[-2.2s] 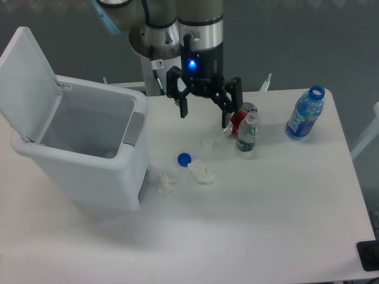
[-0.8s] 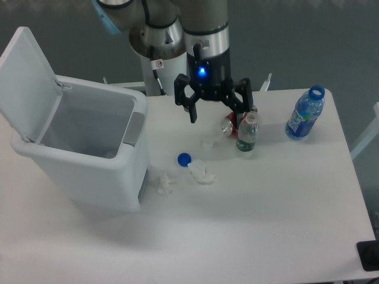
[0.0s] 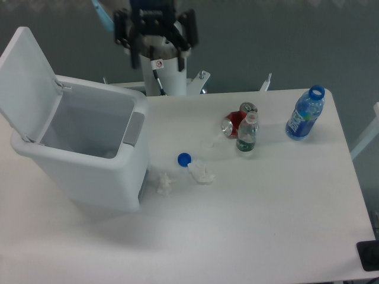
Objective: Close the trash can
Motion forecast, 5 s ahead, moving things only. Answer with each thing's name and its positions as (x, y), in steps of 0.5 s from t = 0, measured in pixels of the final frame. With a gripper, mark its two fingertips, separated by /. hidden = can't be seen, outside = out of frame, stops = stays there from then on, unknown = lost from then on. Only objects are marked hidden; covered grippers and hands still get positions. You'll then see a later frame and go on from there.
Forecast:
white trash can lid: (28, 85) (28, 85) (28, 85) (28, 85) (28, 85) (28, 85) (28, 85) (29, 85) (30, 85) (33, 86) (43, 90)
gripper: (179, 69)/(138, 66) (122, 46)/(75, 36) (69, 23)/(17, 1) (26, 22)/outside outside outside outside outside outside outside (11, 84)/outside

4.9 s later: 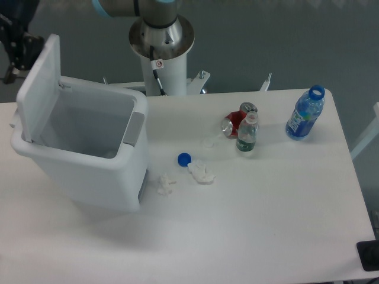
white trash can lid: (41, 89) (55, 96) (64, 103) (71, 109) (75, 113) (76, 115) (77, 117) stops
gripper: (6, 83)/outside (42, 94)/(1, 70) (63, 102)/(21, 80) (85, 109)/(43, 90) (93, 116)/(52, 97) (103, 121)/(62, 103) (110, 122)/(70, 105) (115, 123)/(75, 107) (117, 124)/(77, 108) (119, 126)/(79, 110) (121, 128)/(81, 112)

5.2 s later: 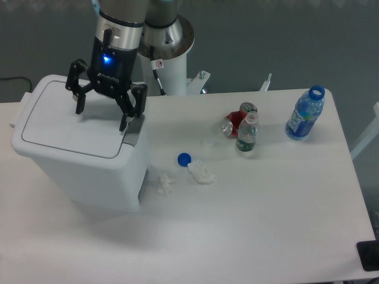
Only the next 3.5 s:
gripper: (121, 128)/(81, 112) (122, 129)/(82, 113) (122, 129)/(83, 113) (122, 129)/(82, 114) (122, 130)/(83, 115) (121, 125)/(81, 109) (154, 115)/(111, 103) (217, 123)/(175, 115)

